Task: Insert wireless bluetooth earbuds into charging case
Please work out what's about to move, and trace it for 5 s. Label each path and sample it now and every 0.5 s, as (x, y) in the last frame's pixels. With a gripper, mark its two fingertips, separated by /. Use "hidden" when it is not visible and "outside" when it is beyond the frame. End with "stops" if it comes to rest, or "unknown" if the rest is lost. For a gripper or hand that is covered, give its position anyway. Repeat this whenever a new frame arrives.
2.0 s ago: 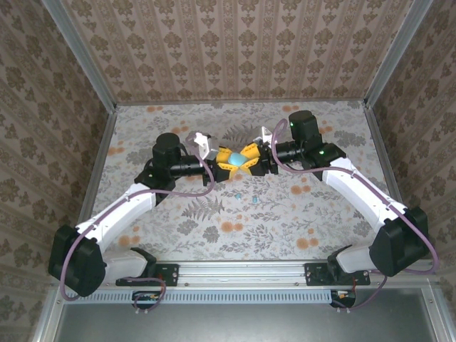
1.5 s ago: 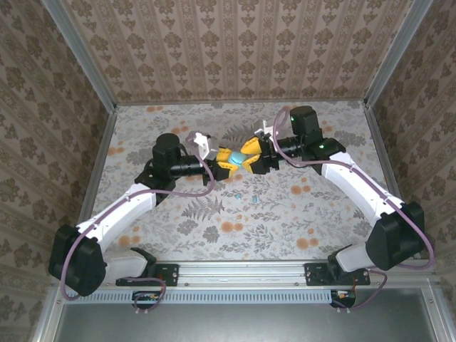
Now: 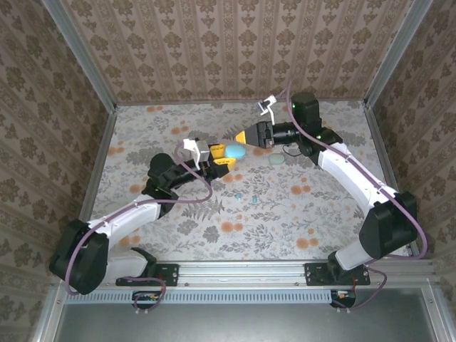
robot's right gripper: (237, 140)/(239, 141) (235, 145)/(238, 150) (235, 146)/(236, 150) (235, 145)/(235, 148) (233, 146)/(234, 149) (234, 145)/(235, 148) (235, 144)/(235, 147) (235, 145)/(236, 147) (244, 144)/(247, 145) (244, 156)/(251, 148) (242, 156)/(249, 149)

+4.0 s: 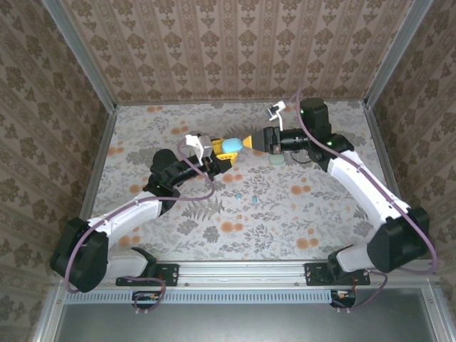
blue charging case: (232, 145) (234, 146) (235, 146) (236, 148) (237, 145) (221, 148) (217, 148) (214, 149) (211, 150) stops
robot's left gripper: (233, 144)/(237, 152) (235, 147)/(239, 154) (236, 146)/(239, 153) (237, 147)/(240, 155) (237, 148)/(240, 155) (221, 151)/(226, 157) (210, 150)/(215, 156) stops
robot's right gripper: (244, 144)/(248, 145) (244, 156)/(251, 148) (242, 156)/(249, 149) (245, 146)/(251, 142) (244, 139)/(251, 137) (258, 163)/(266, 165) (248, 191)/(257, 191) (251, 199)/(258, 198) (249, 208)/(255, 208) (252, 198)/(259, 198) (248, 201)/(254, 201)

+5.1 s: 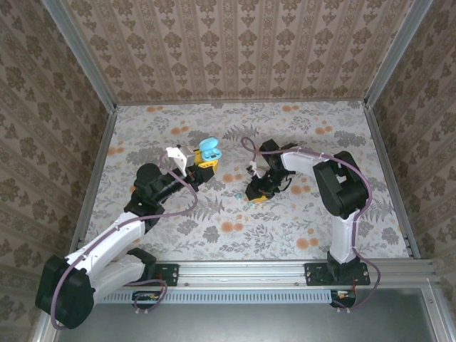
blue charging case: (209, 150) (209, 149) (207, 149) (203, 148) (202, 148) (202, 148) (202, 148) (202, 148) (198, 146) (198, 146) (207, 152)
blue earbud: (238, 196) (238, 196) (238, 196) (238, 196) (238, 196) (237, 197) (237, 197) (237, 197) (232, 177) (229, 167) (228, 155)
robot's left gripper: (211, 153)/(216, 159) (211, 153)/(216, 159) (209, 153)/(214, 159) (204, 151)/(210, 157) (203, 151)/(209, 157) (203, 151)/(209, 157) (203, 152)/(209, 157) (202, 152)/(209, 157) (198, 149)/(204, 154) (198, 150)/(204, 155) (209, 156)/(214, 162)
robot's right gripper: (247, 201)/(252, 202) (245, 202)/(251, 202) (239, 197)/(246, 198) (235, 194)/(242, 195) (232, 195)/(239, 195) (232, 196)/(238, 195) (233, 197)/(239, 196) (234, 196)/(238, 196) (228, 170)/(231, 172) (227, 164)/(228, 166) (227, 147)/(228, 149)

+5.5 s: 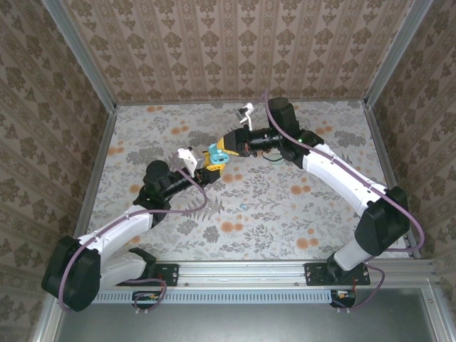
blue charging case: (218, 155) (219, 153) (218, 152) (217, 151) (217, 151) (210, 147) (204, 149) (198, 151) stops
blue earbud: (219, 151) (216, 155) (215, 156) (214, 156) (214, 156) (207, 153) (201, 155) (196, 157) stops
blue earbud: (244, 207) (244, 207) (244, 207) (244, 207) (244, 207) (244, 207) hidden hidden (250, 199) (247, 196) (247, 195)
robot's left gripper: (219, 156)/(224, 162) (220, 154)/(225, 161) (219, 153)/(224, 159) (218, 152)/(223, 158) (218, 152)/(223, 158) (208, 150)/(214, 156) (197, 152)/(203, 158) stops
robot's right gripper: (217, 147)/(219, 148) (213, 151)/(215, 152) (212, 151)/(214, 152) (210, 150)/(214, 151) (213, 149)/(219, 150) (246, 147)/(252, 146) (244, 200)/(251, 200) (244, 208)/(249, 208) (250, 203)/(255, 204) (256, 198)/(262, 198) (240, 187)/(247, 185)

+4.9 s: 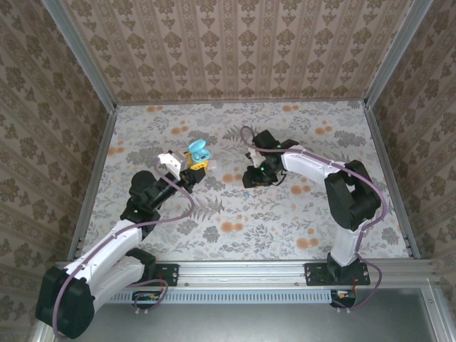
blue charging case: (199, 151) (198, 151) (198, 150) (198, 150) (199, 150) (208, 151) (219, 153) (221, 153) stops
blue earbud: (197, 157) (196, 157) (195, 156) (196, 156) (197, 155) (205, 156) (215, 158) stops
blue earbud: (247, 195) (247, 195) hidden hidden hidden (246, 159) (233, 155) (228, 155) stops
robot's left gripper: (199, 154)/(206, 159) (198, 153)/(205, 159) (198, 153)/(204, 159) (198, 153)/(204, 159) (199, 152)/(206, 157) (207, 155)/(213, 161) (221, 157)/(225, 163) (222, 156)/(226, 163) stops
robot's right gripper: (245, 187)/(252, 186) (240, 193)/(247, 190) (242, 197)/(249, 194) (242, 196)/(248, 193) (243, 196)/(247, 194) (244, 160)/(248, 161) (230, 147)/(232, 148) (226, 150)/(227, 151) (225, 152)/(227, 152) (224, 151)/(227, 151) (224, 148)/(226, 148)

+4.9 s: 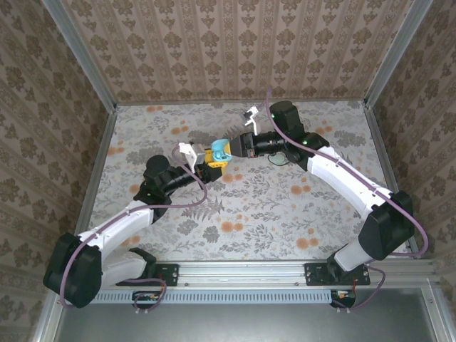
blue charging case: (222, 150) (222, 150) (222, 149) (223, 150) (226, 151) (234, 159) (247, 173) (249, 180) (245, 185) (242, 188) (242, 189)
robot's left gripper: (223, 154)/(227, 161) (222, 152)/(226, 159) (222, 152)/(227, 159) (223, 152)/(227, 159) (226, 152)/(230, 160) (231, 152)/(236, 158) (248, 179)/(253, 184) (249, 180)/(254, 185) (239, 184)/(248, 192) (186, 153)/(210, 161) (133, 165)/(159, 163)
robot's right gripper: (225, 149)/(227, 149) (224, 147)/(227, 148) (225, 148)/(229, 147) (234, 136)/(240, 137) (223, 138)/(230, 140) (248, 147)/(257, 151) (275, 164)/(286, 171) (278, 165)/(288, 172) (297, 158)/(311, 166) (315, 165)/(337, 167) (302, 163)/(325, 161)

